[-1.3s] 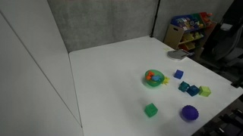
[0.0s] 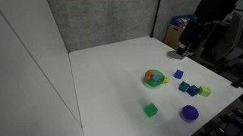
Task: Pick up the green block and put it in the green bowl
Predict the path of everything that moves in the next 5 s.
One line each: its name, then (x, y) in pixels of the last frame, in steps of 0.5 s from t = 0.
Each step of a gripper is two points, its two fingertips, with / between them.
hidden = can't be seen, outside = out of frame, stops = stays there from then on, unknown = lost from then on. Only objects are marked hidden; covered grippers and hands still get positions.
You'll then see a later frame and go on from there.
green block: (151, 110) (151, 110) (151, 110) (151, 110) (151, 110) (151, 110) (150, 110) (146, 99) (147, 78) (152, 72) (154, 75)
gripper: (192, 51)/(180, 55) (176, 68)/(165, 74) (163, 83)/(152, 90) (160, 96)/(148, 102) (160, 102)/(149, 108) (158, 105)/(147, 111) (154, 107)/(147, 112) (150, 98)/(144, 101) (150, 76)/(144, 78) (157, 69)/(150, 71) (160, 71)/(152, 73)

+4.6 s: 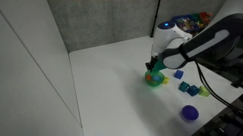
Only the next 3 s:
green block: (153, 72) (154, 76) (153, 78) stops
gripper: (157, 69)/(151, 71) (160, 70)/(151, 73) (162, 62)/(150, 65) (170, 51)/(157, 54) (187, 45)/(173, 47) (215, 39)/(198, 40) (241, 18)/(224, 21)

